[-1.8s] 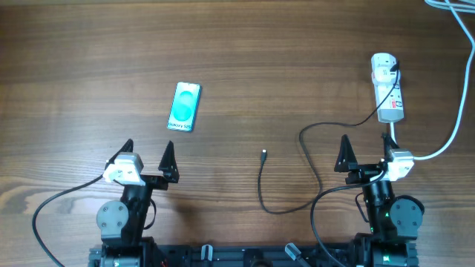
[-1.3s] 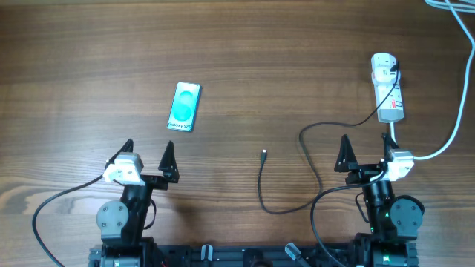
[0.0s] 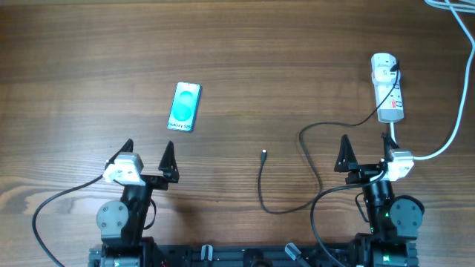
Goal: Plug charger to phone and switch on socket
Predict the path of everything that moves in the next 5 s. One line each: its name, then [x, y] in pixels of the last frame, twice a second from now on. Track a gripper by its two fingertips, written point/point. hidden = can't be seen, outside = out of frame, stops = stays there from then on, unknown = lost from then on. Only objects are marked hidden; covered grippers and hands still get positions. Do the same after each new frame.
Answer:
robot's left gripper: [132, 141]/[170, 142] [132, 141]/[170, 142] [132, 141]/[170, 142] [131, 140]/[169, 142] [132, 134]/[171, 139] [119, 128]/[161, 133] [107, 82]/[153, 74] [136, 59]/[164, 50] [164, 76]/[164, 76] [165, 89]/[165, 88] [166, 102]/[166, 102]

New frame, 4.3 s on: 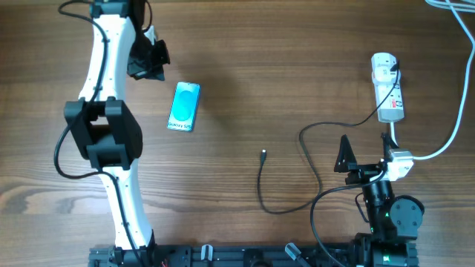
blue-screen smartphone: [184, 107] [184, 107] [197, 106] [220, 100] [228, 89] [234, 89] [244, 92] [250, 94] [251, 94] [253, 95] [256, 96]
robot's left gripper: [164, 79]/[164, 79] [164, 100]/[164, 100] [183, 114]/[183, 114] [206, 104]/[208, 104] [205, 89]/[205, 89] [219, 81]/[220, 81] [232, 89]/[232, 89] [214, 80]/[246, 82] [231, 86]/[262, 91] [242, 94]/[267, 101] [241, 106]/[266, 111]

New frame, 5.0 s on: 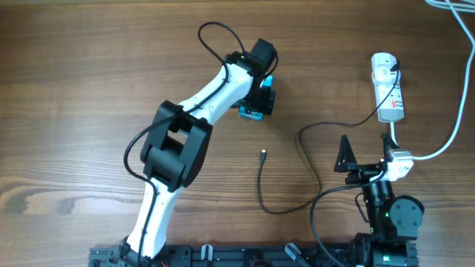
blue-screen smartphone: [256, 96] [254, 100] [252, 104] [249, 108] [247, 111] [245, 114] [243, 116] stops
robot's left gripper: [241, 106]/[266, 111] [242, 102]/[271, 109] [246, 97]/[271, 100] [236, 112]/[259, 116] [227, 118]/[259, 123] [228, 118]/[260, 123] [228, 118]/[258, 120] [228, 114]/[255, 117] [228, 115]/[254, 118] [226, 118]/[255, 122] [229, 120]/[253, 123]

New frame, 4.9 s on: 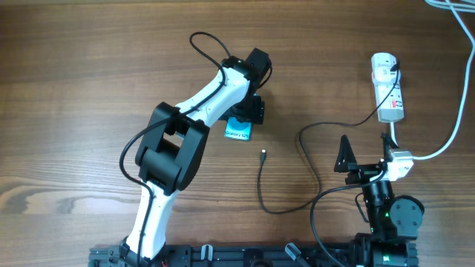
blue-screen smartphone: [240, 116] [240, 118] [227, 102] [232, 107] [238, 113] [244, 122] [250, 128] [257, 125] [261, 122] [263, 120] [263, 119]
robot's left gripper: [228, 119]/[254, 123] [229, 122]/[251, 125] [217, 108]/[239, 103] [223, 100]/[241, 91] [230, 126]/[247, 118] [238, 134]/[255, 123] [241, 140]/[258, 124] [253, 136]/[266, 115] [257, 133]/[268, 110] [259, 132]/[268, 107] [260, 130]/[269, 104]

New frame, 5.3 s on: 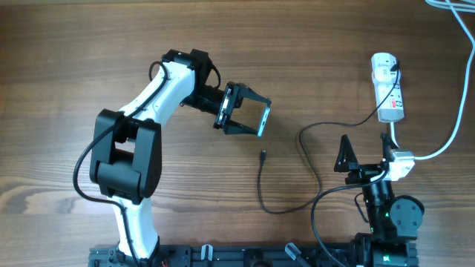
blue-screen smartphone: [263, 119] [265, 125] [267, 134] [268, 134] [268, 134] [268, 134] [268, 134] [268, 134] [265, 131] [253, 124] [242, 116]
robot's left gripper: [260, 130]/[269, 104] [258, 139]/[268, 112] [263, 146]/[273, 119] [264, 146]/[275, 119] [264, 145]/[275, 118] [264, 145]/[275, 118] [264, 145]/[275, 118] [264, 146]/[275, 118] [259, 143]/[273, 124] [249, 127]/[266, 116] [232, 124]/[250, 115]
robot's right gripper: [344, 136]/[382, 135] [345, 136]/[382, 135] [345, 136]/[382, 135] [345, 136]/[382, 135] [345, 136]/[382, 135] [344, 136]/[382, 135] [344, 136]/[382, 135] [344, 136]/[382, 135] [344, 136]/[382, 135] [347, 134]/[376, 137] [325, 142]/[347, 147]

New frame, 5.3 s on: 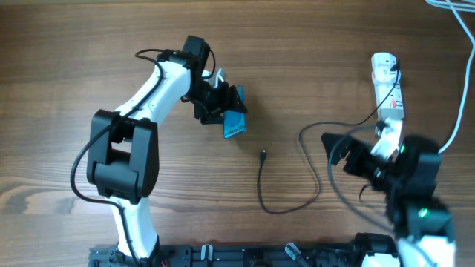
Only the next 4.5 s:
blue-screen smartphone: [235, 112] [227, 111] [234, 114] [238, 114] [239, 113] [238, 113] [235, 105] [232, 96] [229, 88] [231, 86]
robot's left gripper: [226, 121]/[244, 112] [218, 120]/[236, 111] [226, 122]/[245, 115] [231, 123]/[250, 116] [232, 122]/[250, 115] [231, 121]/[250, 115] [230, 120]/[253, 113] [235, 94]/[242, 84] [233, 82]/[234, 79] [234, 79]/[234, 78]
robot's right gripper: [324, 135]/[350, 145] [320, 102]/[335, 111] [256, 129]/[273, 134] [233, 132]/[249, 136] [234, 126]/[241, 127] [240, 127]/[241, 127] [238, 124]/[239, 125] [236, 113]/[236, 113] [233, 107]/[234, 107] [232, 103]/[235, 107]

